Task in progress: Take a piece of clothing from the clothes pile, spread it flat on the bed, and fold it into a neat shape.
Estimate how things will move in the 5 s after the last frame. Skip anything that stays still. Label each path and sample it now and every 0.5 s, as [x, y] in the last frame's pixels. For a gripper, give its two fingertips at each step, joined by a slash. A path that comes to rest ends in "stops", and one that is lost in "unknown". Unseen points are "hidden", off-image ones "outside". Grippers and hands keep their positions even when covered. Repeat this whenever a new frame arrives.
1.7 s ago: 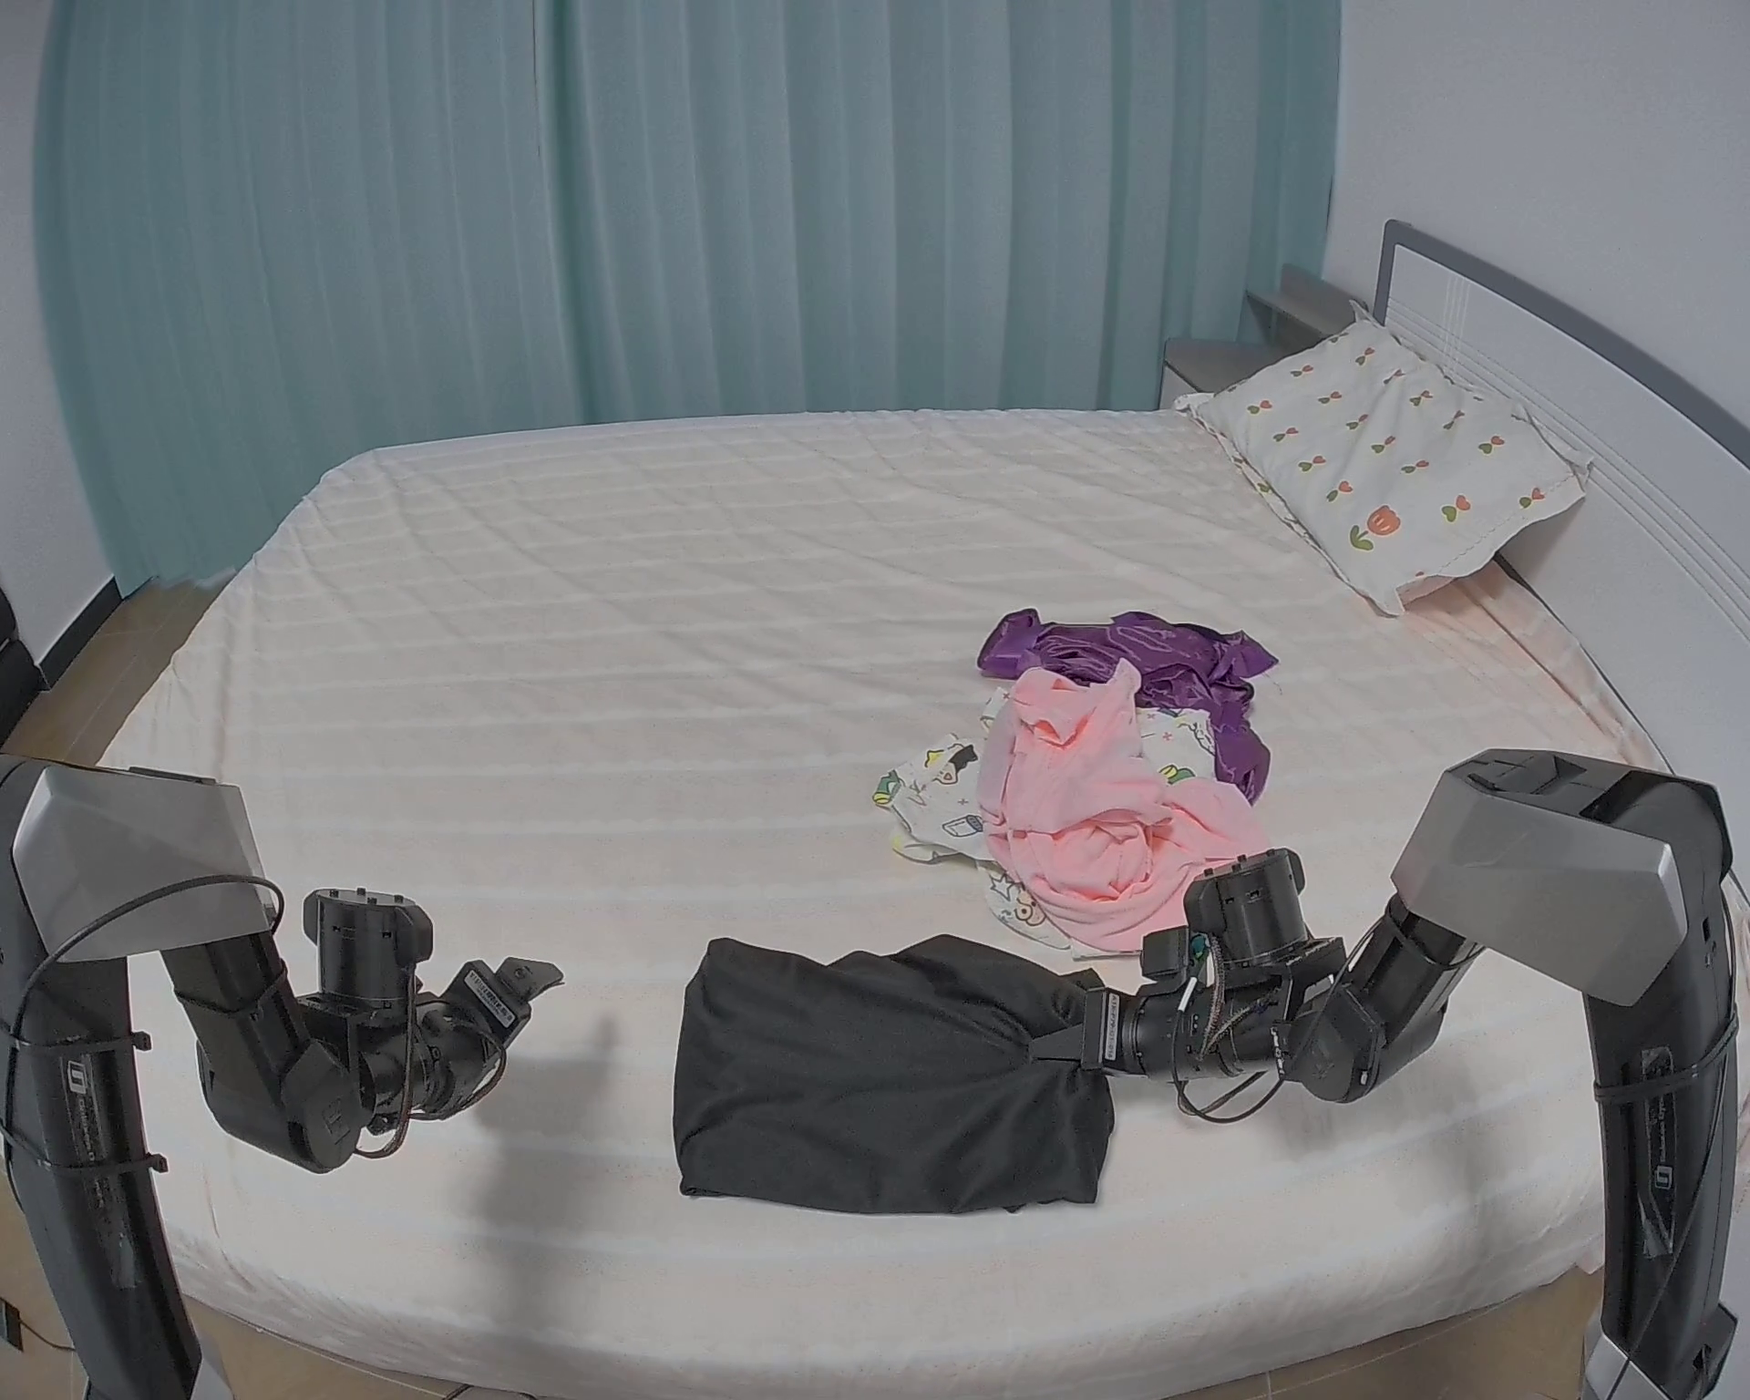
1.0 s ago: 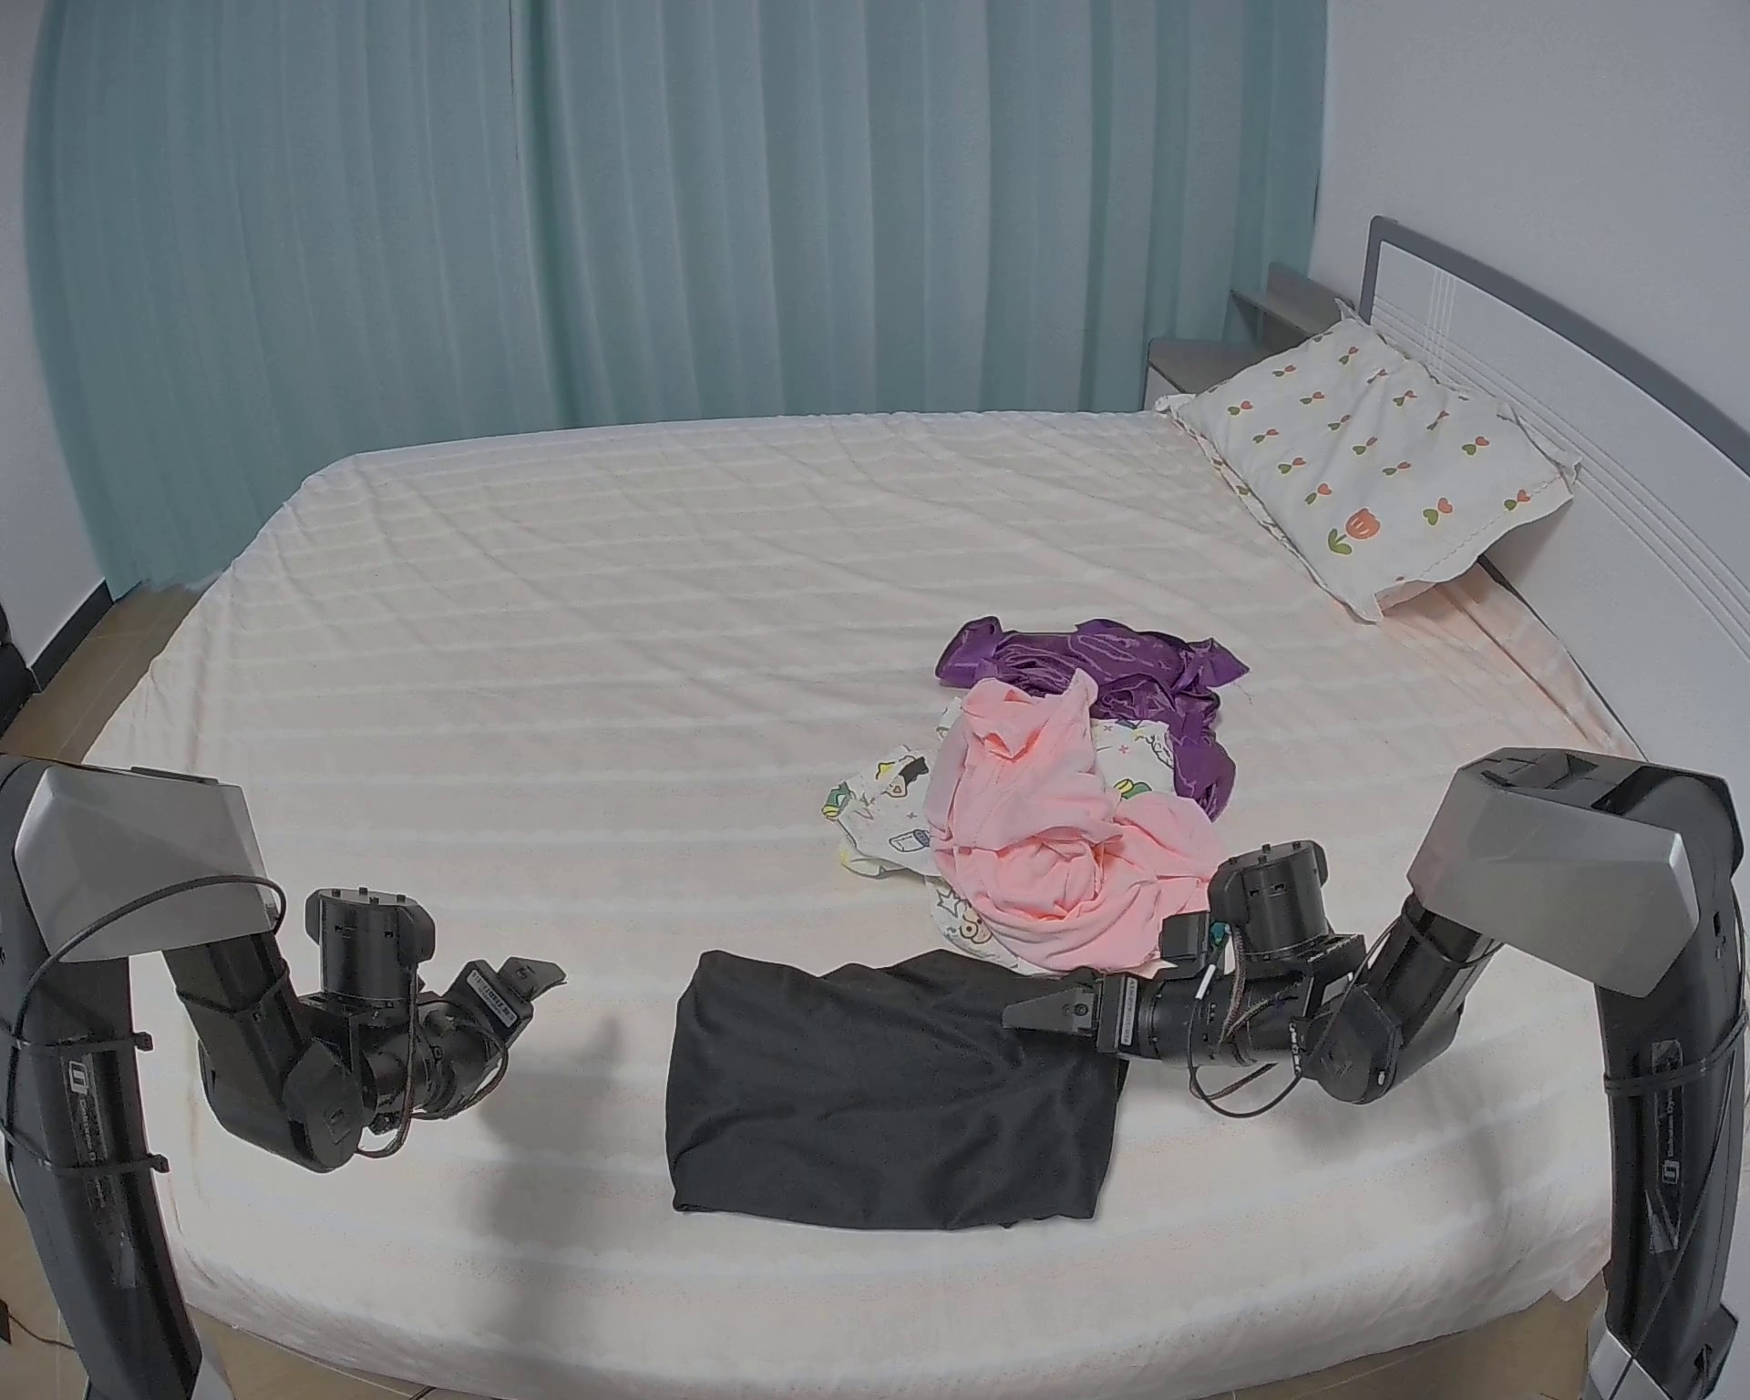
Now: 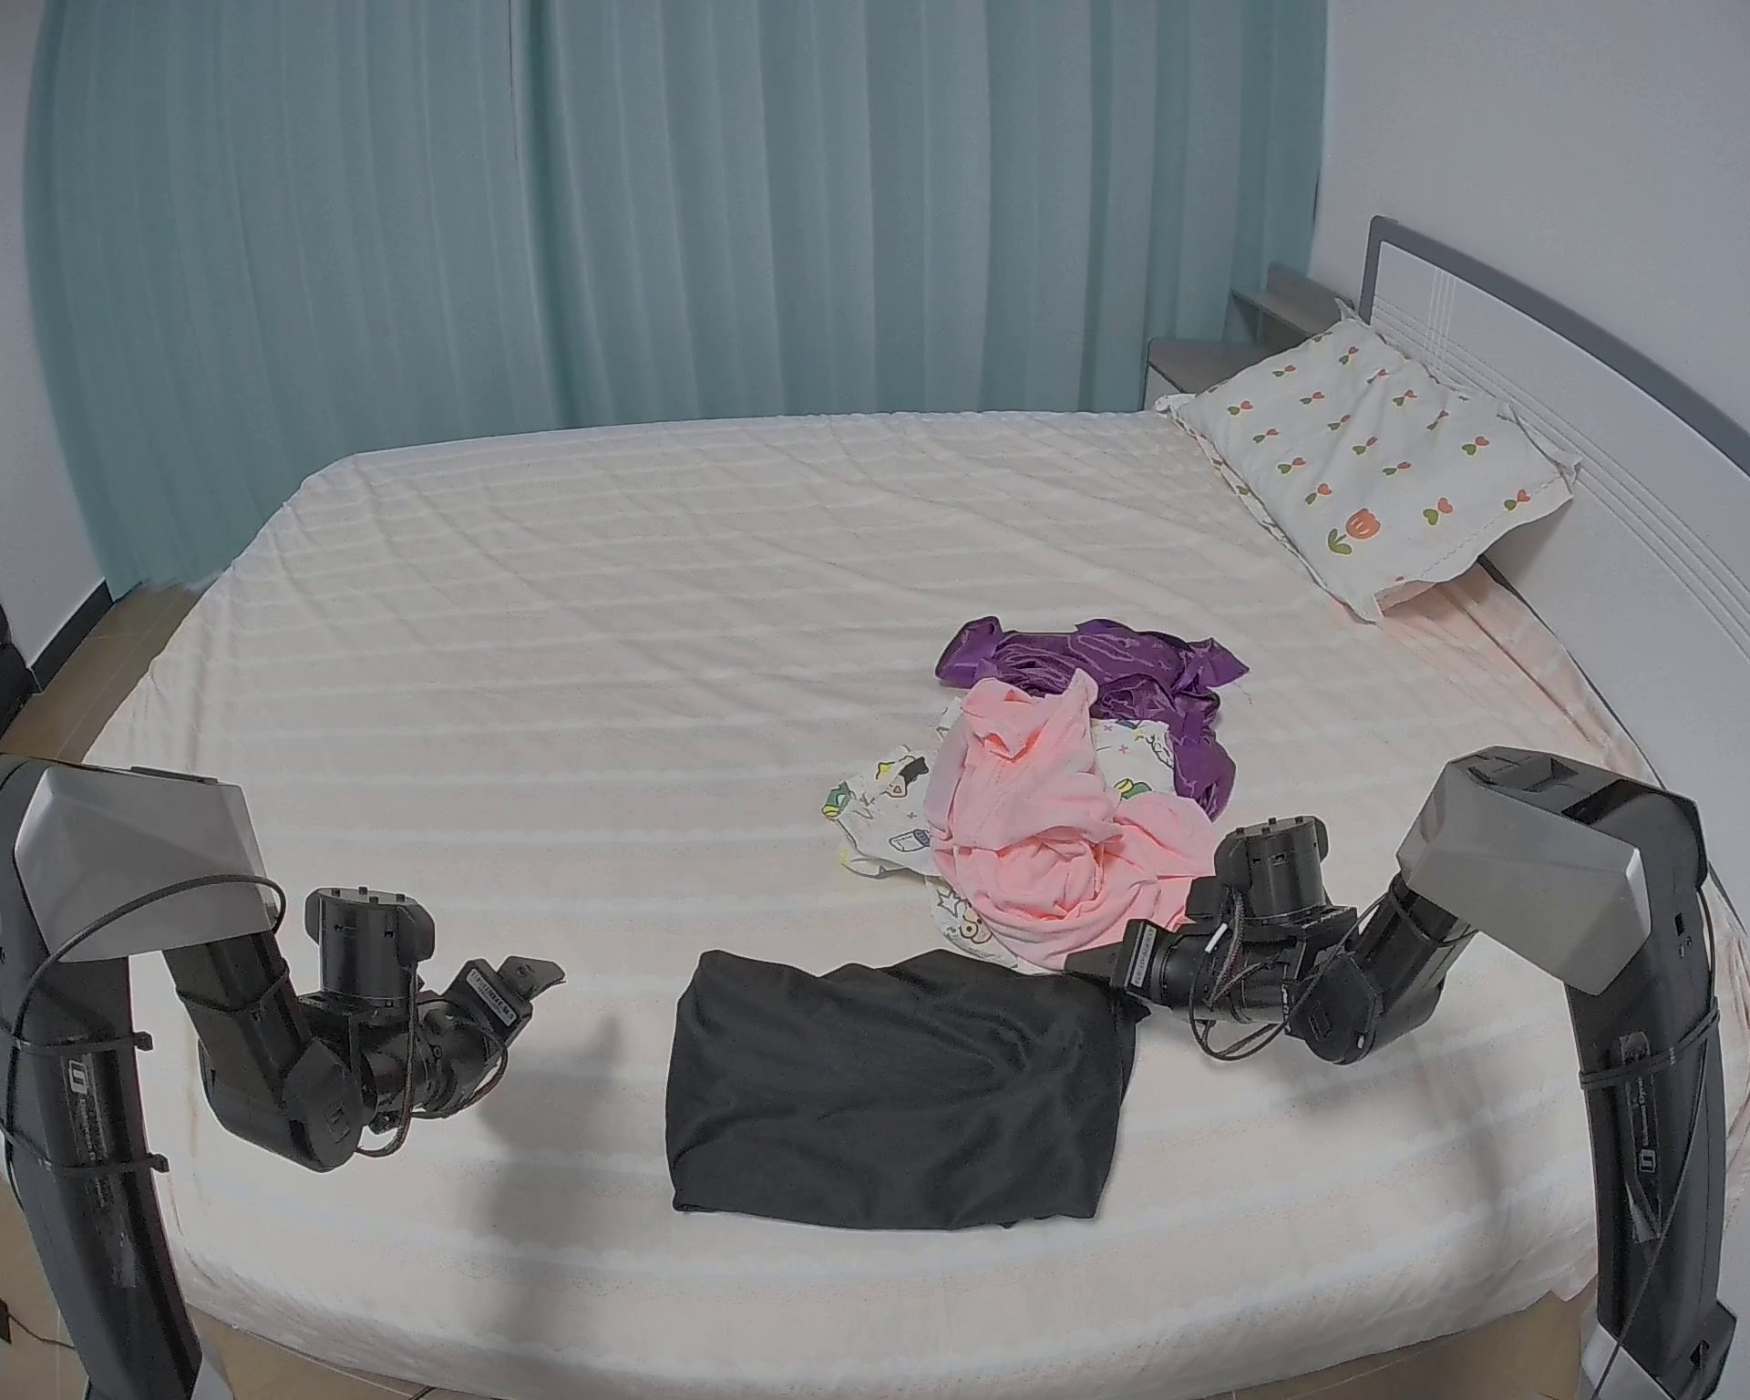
black garment: [897, 1091] [899, 1091] [902, 1060] [902, 987] [902, 968] [902, 965] [902, 962] [908, 968] [911, 989] [912, 1019] [913, 1049]
robot's left gripper: [491, 1058]/[557, 974] [491, 1059]/[557, 975] [491, 1059]/[558, 975] [492, 1059]/[559, 975] [492, 1059]/[559, 976] [492, 1059]/[559, 975] [492, 1058]/[559, 975] [491, 1059]/[558, 976] [487, 1057]/[555, 974] [547, 983]/[627, 904] [684, 953]/[775, 889]
robot's right gripper: [1069, 958]/[1110, 976] [1107, 941]/[1121, 948] [1082, 975]/[1161, 997] [1043, 1056]/[1119, 1061] [1028, 1054]/[1103, 1042] [1043, 1061]/[1081, 1047] [1080, 1059]/[1084, 1058] [1077, 1075]/[1113, 1061] [1079, 948]/[1138, 974] [1104, 915]/[1162, 948] [1092, 942]/[1152, 975]

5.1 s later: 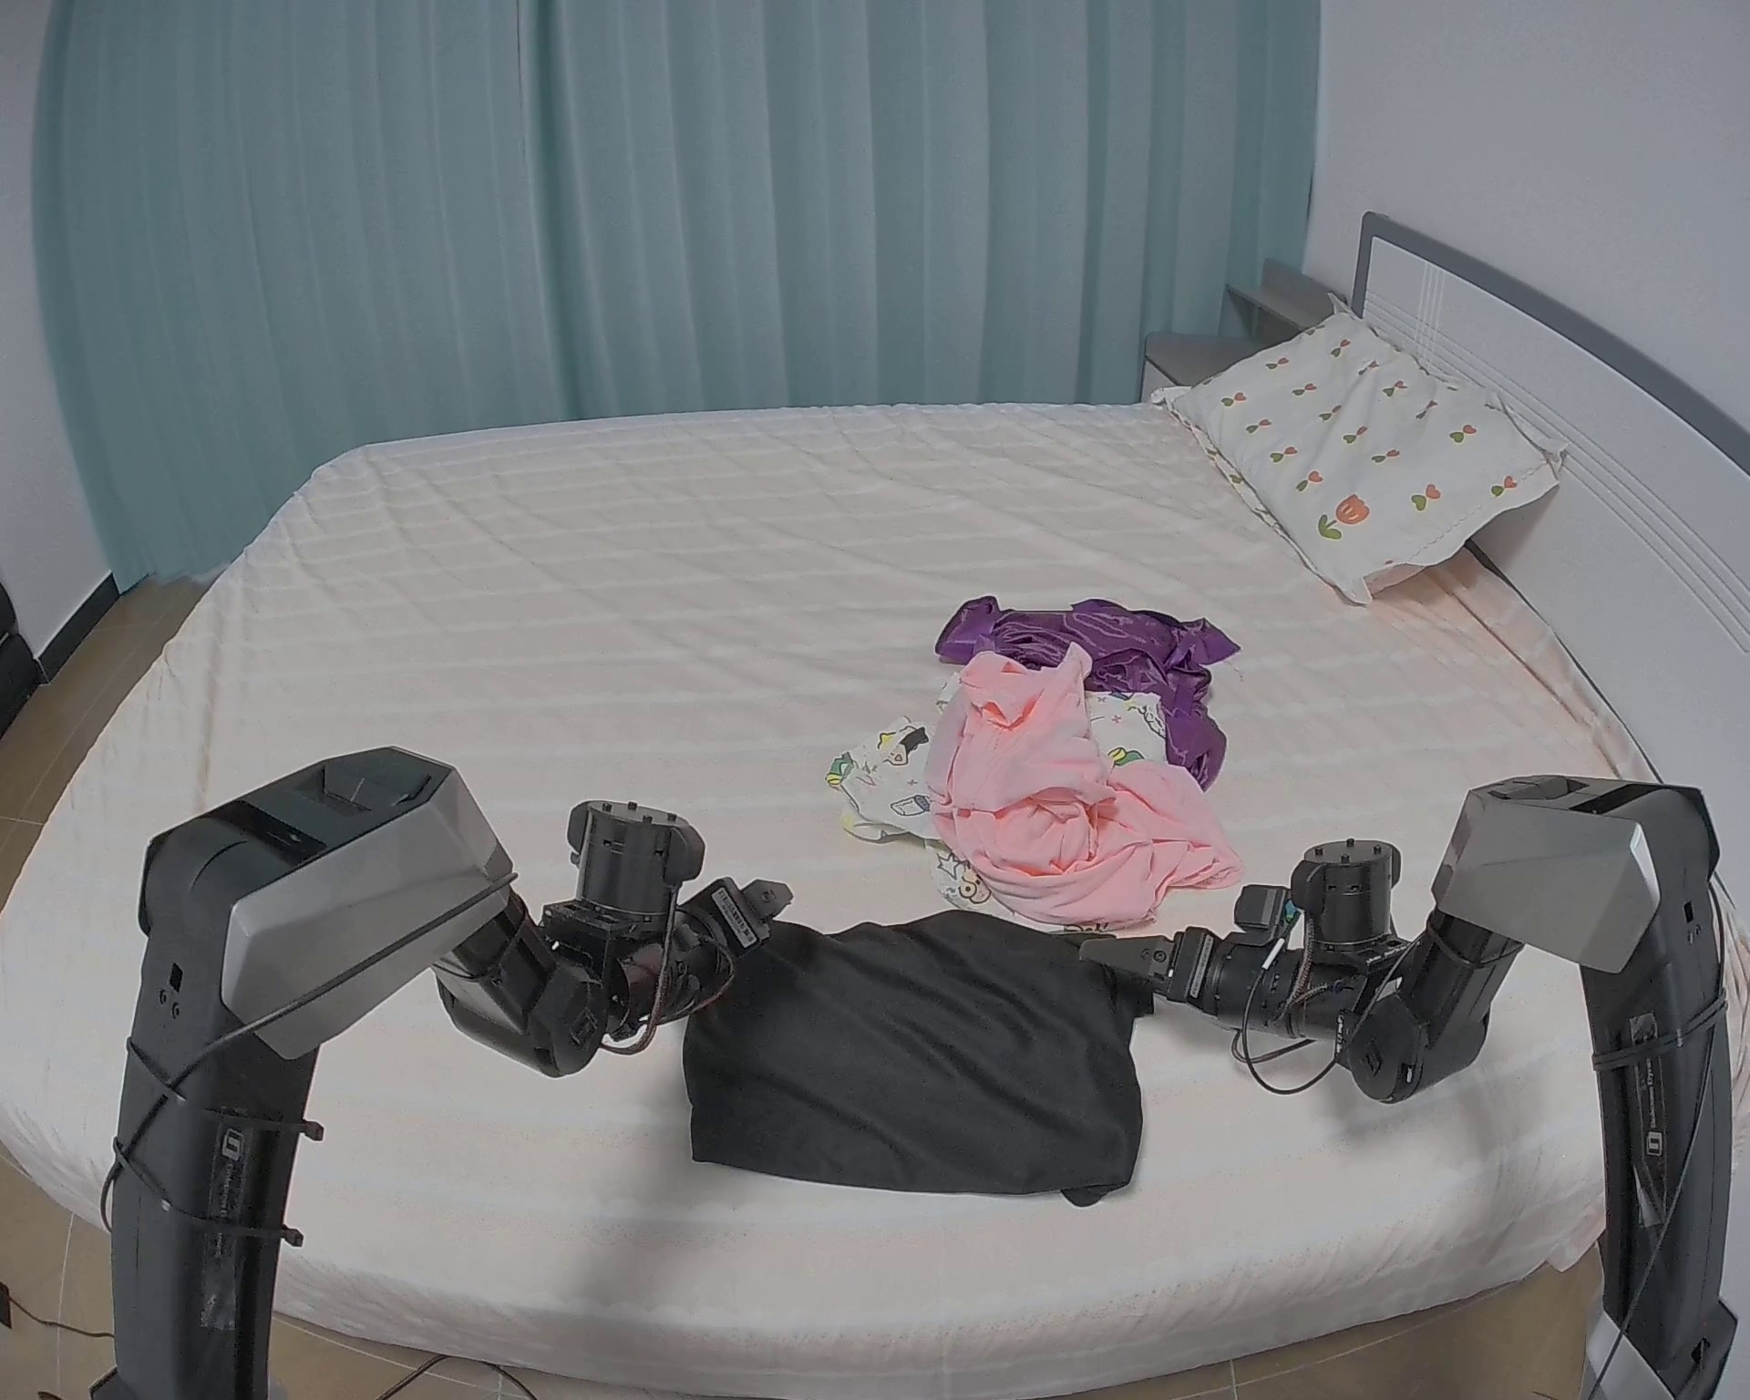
robot's left gripper: [690, 957]/[781, 895] [712, 918]/[717, 915] [703, 925]/[709, 921] [676, 928]/[681, 924] [637, 971]/[721, 901] [645, 1044]/[744, 998] [649, 1102]/[760, 1097] [713, 1126]/[720, 1126] [692, 1145]/[699, 1145] [626, 1143]/[739, 1139] [535, 1087]/[647, 1070]
robot's right gripper: [1088, 945]/[1149, 978] [1080, 940]/[1146, 974] [1096, 955]/[1102, 958] [1111, 932]/[1115, 935] [1084, 930]/[1151, 972] [1078, 998]/[1149, 1022] [1073, 1063]/[1146, 1064] [1072, 1084]/[1098, 1081] [1102, 1086]/[1107, 1085] [1068, 1071]/[1150, 1059] [1169, 956]/[1256, 961]

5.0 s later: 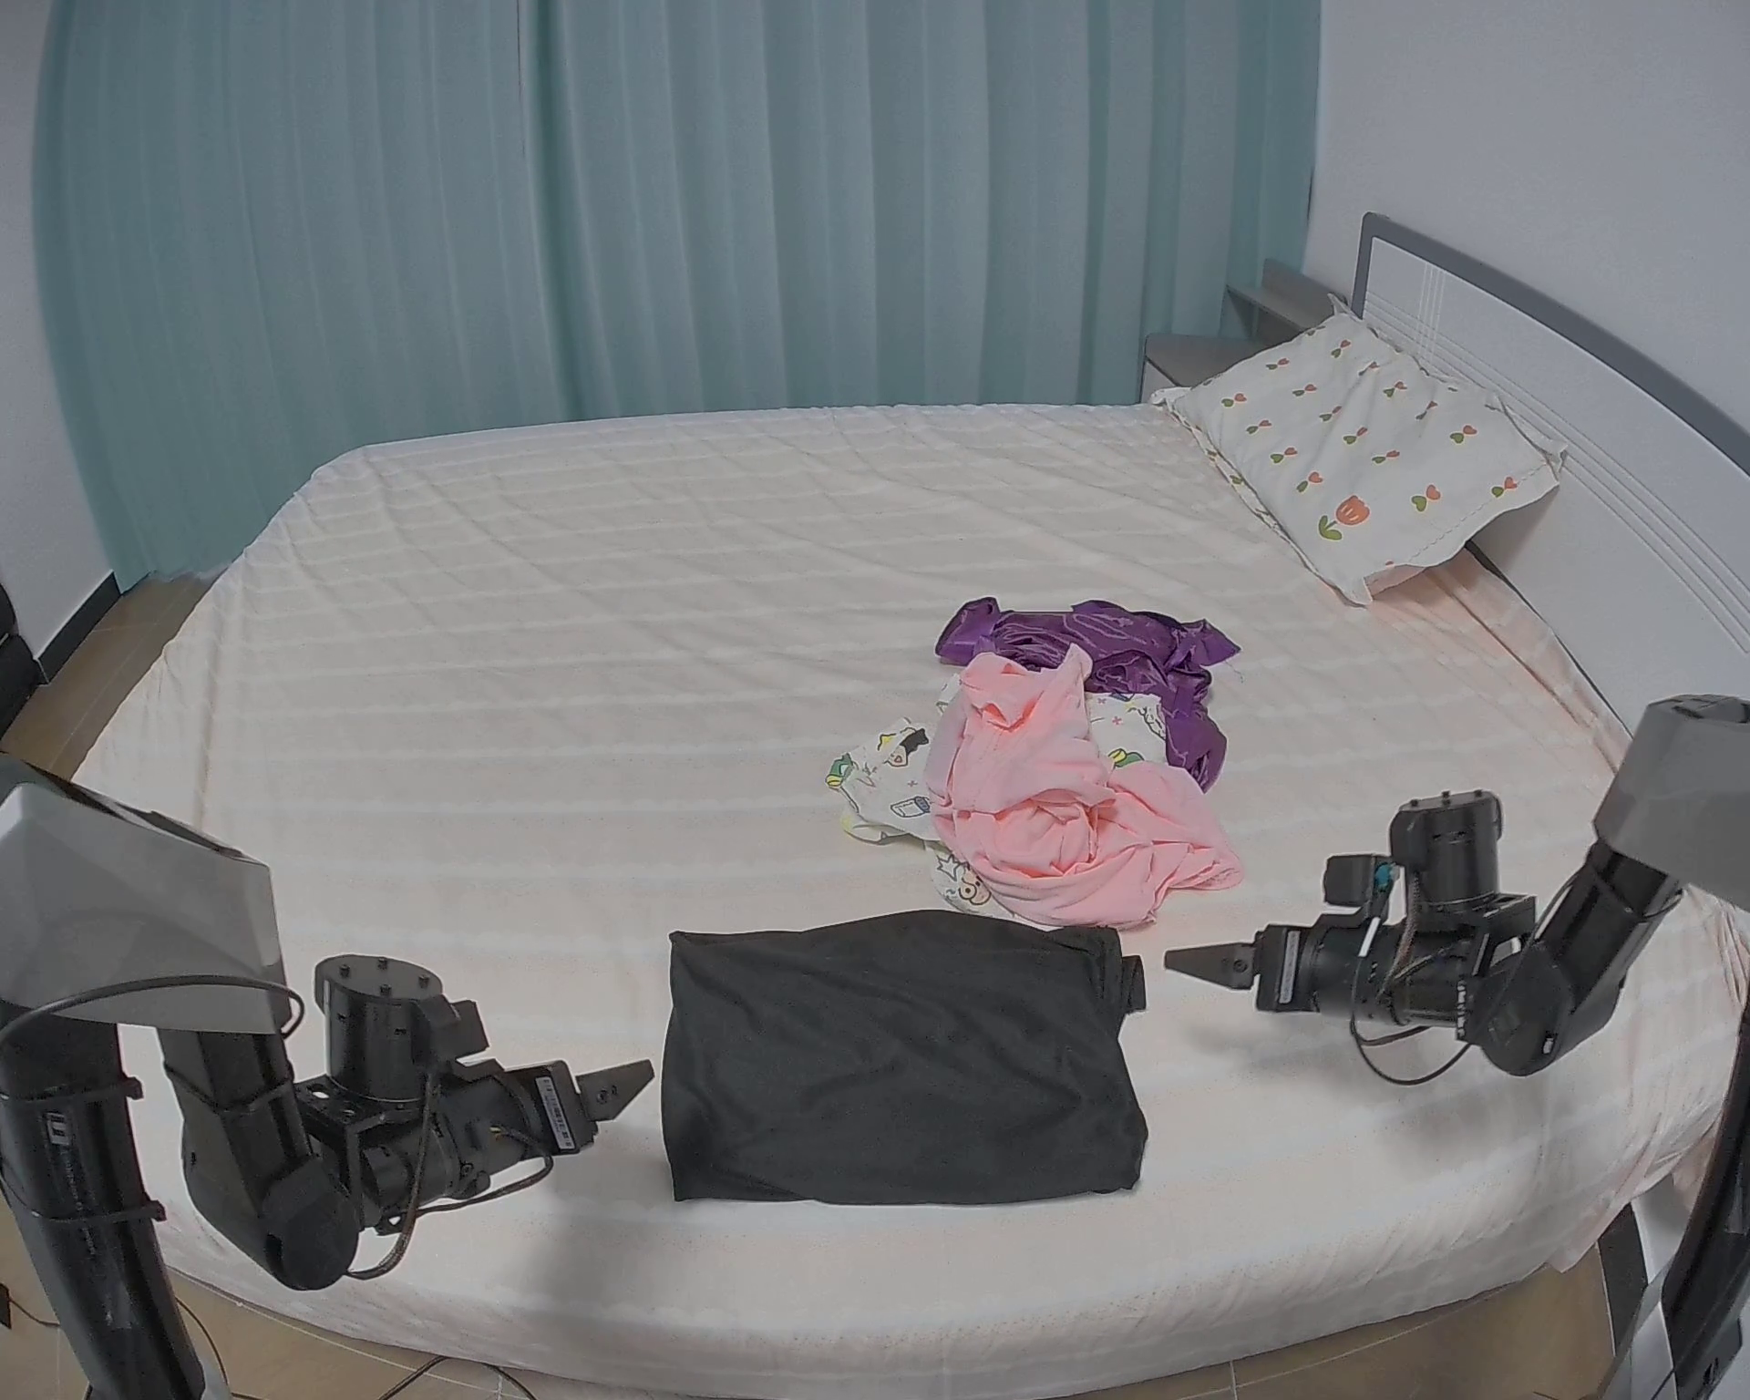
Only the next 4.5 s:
robot's left gripper: [535, 1087]/[647, 1070] [380, 992]/[487, 962] [201, 1028]/[298, 1011] [115, 1140]/[218, 1181] [15, 1118]/[116, 1142] outside/[61, 1131] [47, 1142]/[165, 1196] [87, 1167]/[213, 1238] stops
robot's right gripper: [1169, 956]/[1256, 961] [1408, 793]/[1487, 815] [1593, 938]/[1656, 931] [1573, 1237]/[1653, 1156] [1637, 1195]/[1729, 1128] [1651, 1177]/[1747, 1121] [1636, 1195]/[1732, 1126] [1641, 1190]/[1736, 1125] [1673, 1161]/outside [1665, 1175]/outside

